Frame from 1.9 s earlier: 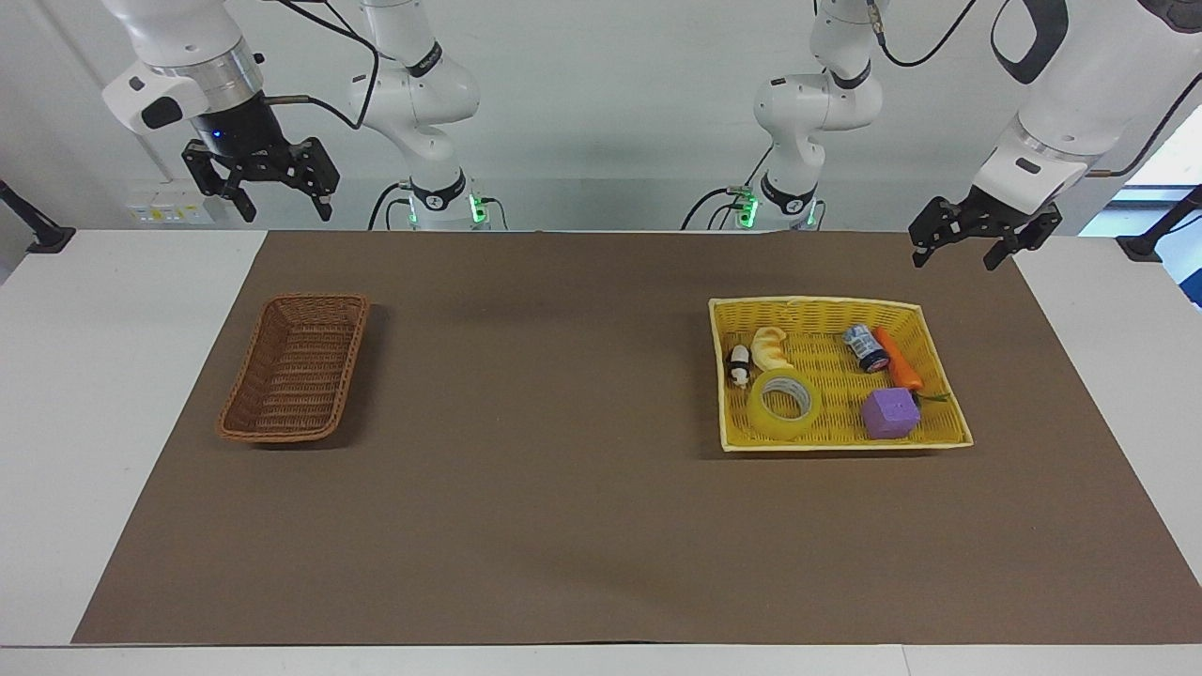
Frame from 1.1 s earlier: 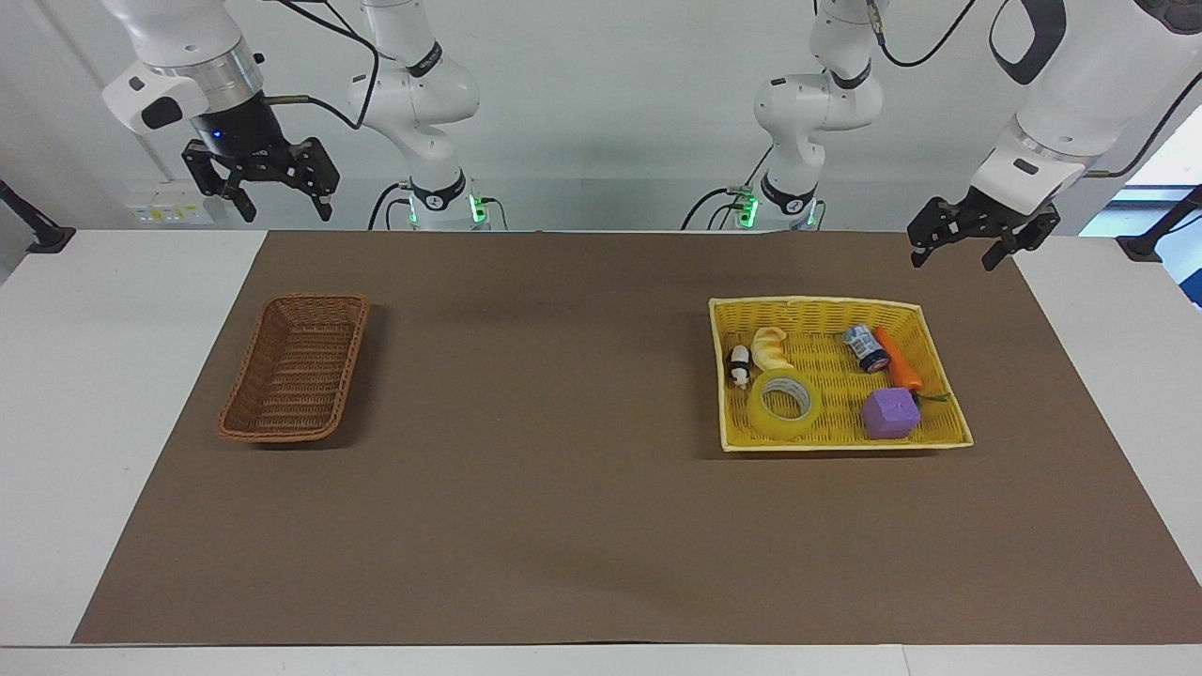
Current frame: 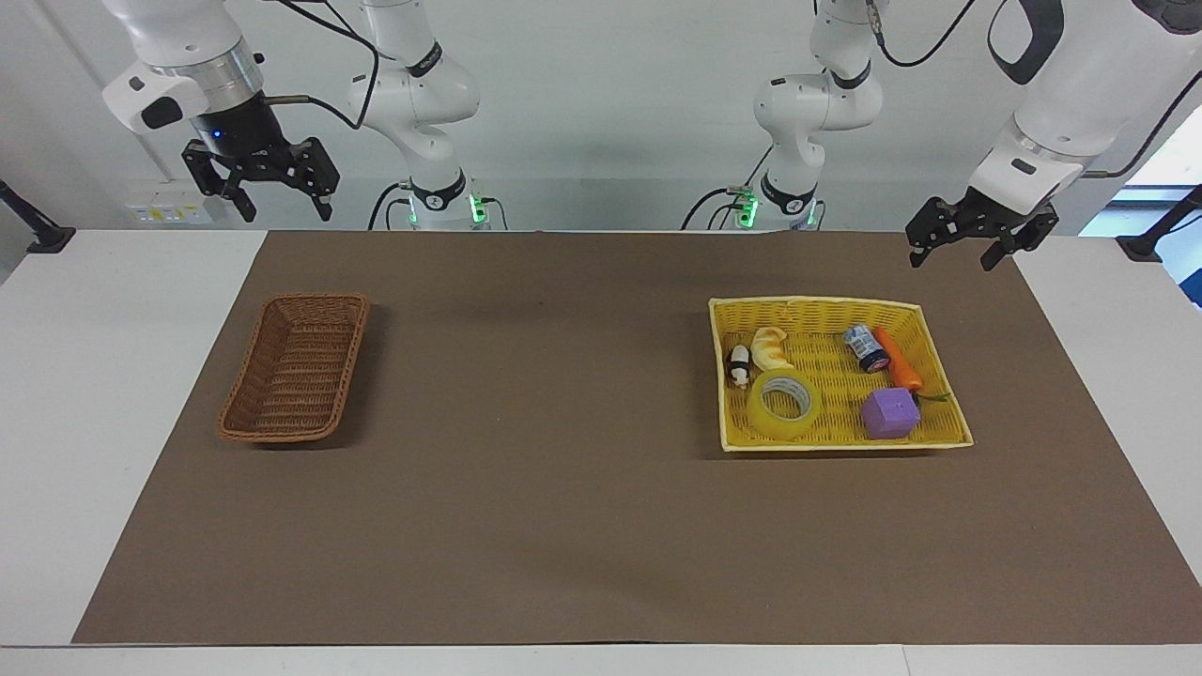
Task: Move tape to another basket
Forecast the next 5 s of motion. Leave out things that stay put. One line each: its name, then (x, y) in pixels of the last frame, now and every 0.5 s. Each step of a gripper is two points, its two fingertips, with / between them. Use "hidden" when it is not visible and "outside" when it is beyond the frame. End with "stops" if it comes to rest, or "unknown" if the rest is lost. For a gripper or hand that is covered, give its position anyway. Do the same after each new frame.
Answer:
robot's left gripper: (919, 262)/(985, 264) (919, 262)/(985, 264) (919, 262)/(985, 264) (920, 262)/(987, 264) (920, 263)/(986, 265) (917, 263)/(982, 265) (913, 268)/(978, 271) (910, 274)/(975, 277) (905, 285)/(970, 288) (888, 305)/(951, 309) (864, 337)/(923, 342)

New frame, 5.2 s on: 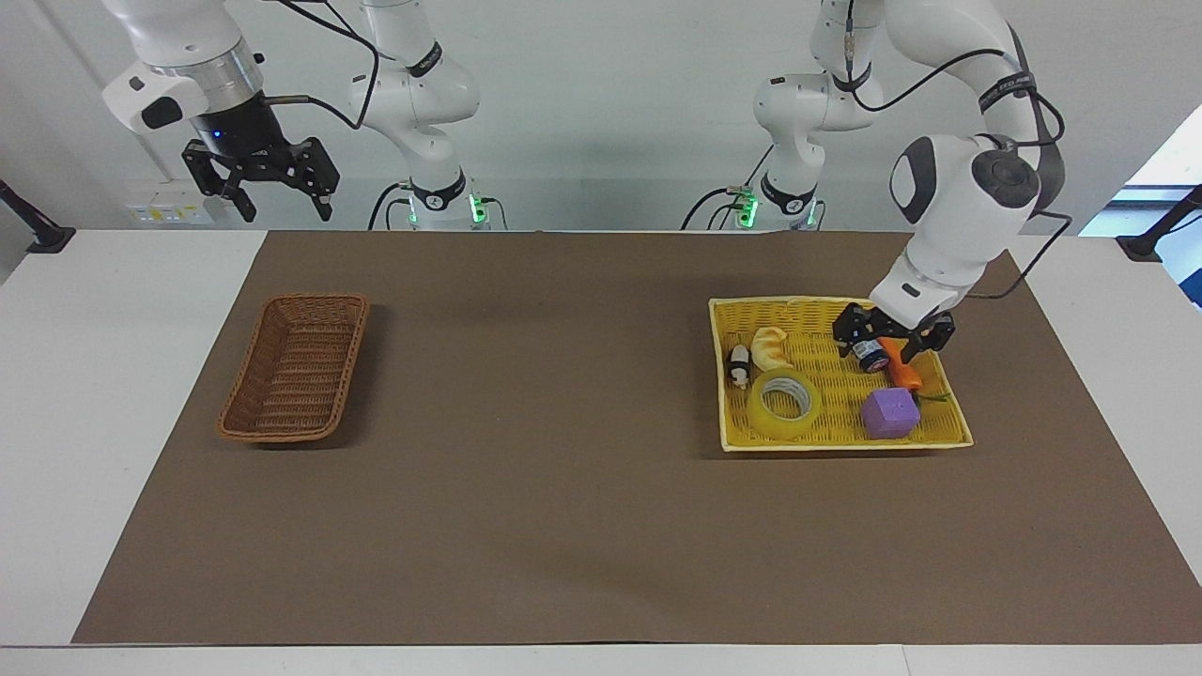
yellow tape roll: (783, 404) (783, 404) (784, 402) (794, 387) (816, 365) (829, 345) (824, 333) (799, 329) (740, 312) (682, 299) (654, 289)
robot's left gripper: (846, 355)/(903, 360) (798, 394)/(848, 398) (787, 402)/(814, 402) (813, 392)/(824, 392) (838, 367)/(850, 367) (848, 349)/(860, 349) (851, 340)/(863, 339) (824, 334)/(836, 334) (760, 317)/(772, 316) (695, 307)/(707, 308) (671, 297)/(682, 298)
robot's right gripper: (255, 216)/(325, 215) (255, 216)/(325, 215) (255, 216)/(325, 215) (255, 216)/(325, 215) (255, 216)/(325, 215) (255, 216)/(326, 215) (295, 230)/(364, 224) (439, 279)/(500, 272) (567, 290)/(619, 287) (605, 276)/(653, 271) (607, 284)/(655, 273)

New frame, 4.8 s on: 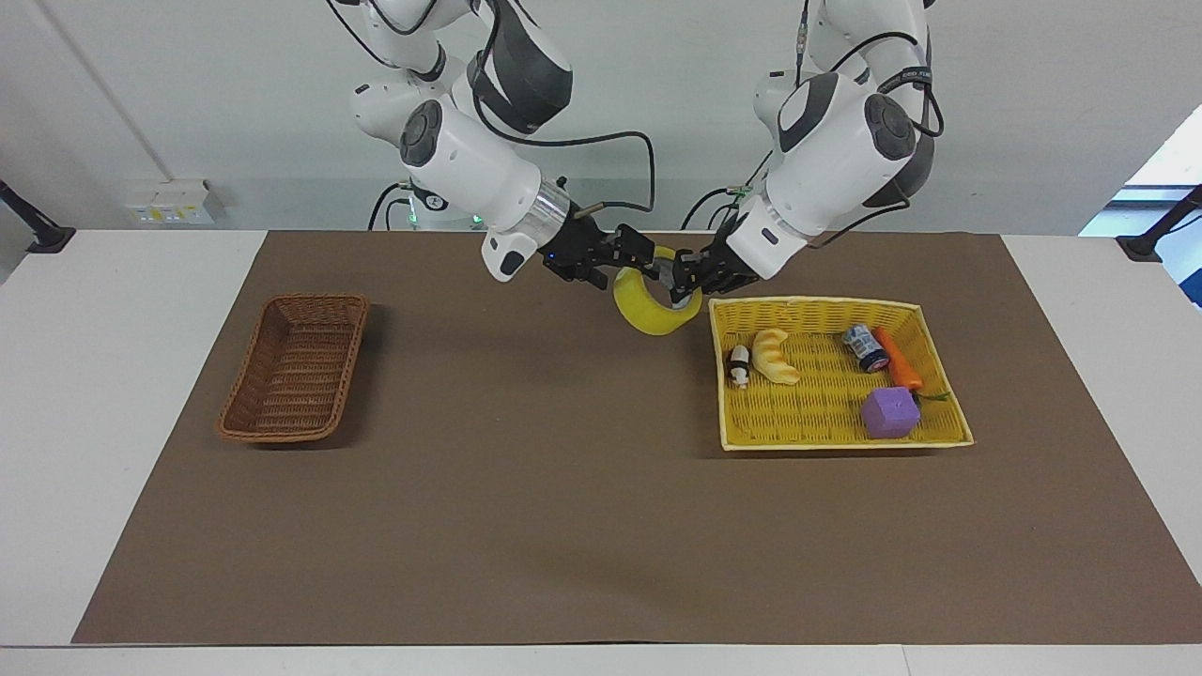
yellow tape roll: (657, 291) (646, 286) (641, 281) (604, 299) (473, 335) (371, 360) (327, 366) (313, 356) (306, 351) (303, 352) (297, 361)
robot's left gripper: (675, 299)/(687, 300) (664, 294)/(675, 296) (654, 286)/(683, 292) (670, 286)/(705, 294) (735, 323)/(777, 323) (796, 339)/(847, 334) (887, 297)/(948, 299) (915, 238)/(982, 239) (924, 234)/(991, 234) stops
robot's right gripper: (608, 283)/(656, 274) (623, 281)/(649, 275) (631, 283)/(636, 282) (609, 296)/(609, 296) (457, 341)/(457, 341) (360, 360)/(360, 360) (322, 370)/(322, 370) (305, 359)/(305, 359) (306, 351)/(306, 351) (290, 355)/(312, 347) (263, 362)/(307, 346)

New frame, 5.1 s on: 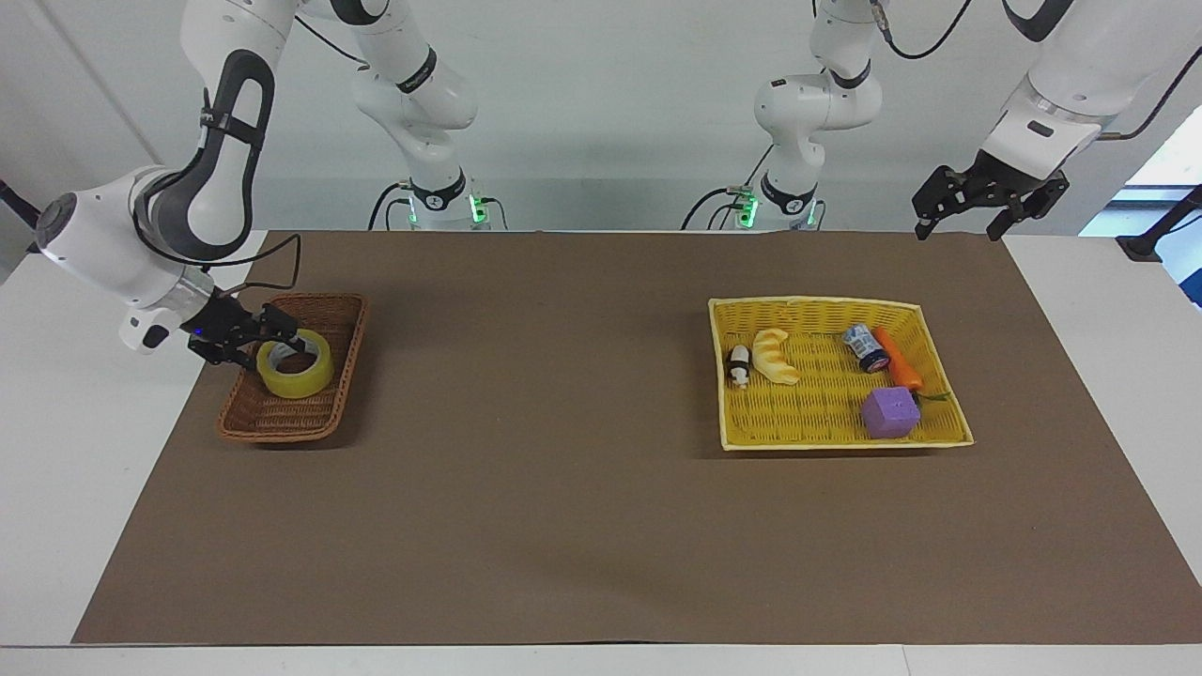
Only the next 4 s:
robot's right gripper: (257, 366)/(302, 349) (278, 365)/(330, 356) (325, 330)/(381, 332) (269, 235)/(332, 241) (231, 179)/(298, 188) (244, 181)/(311, 189) stops

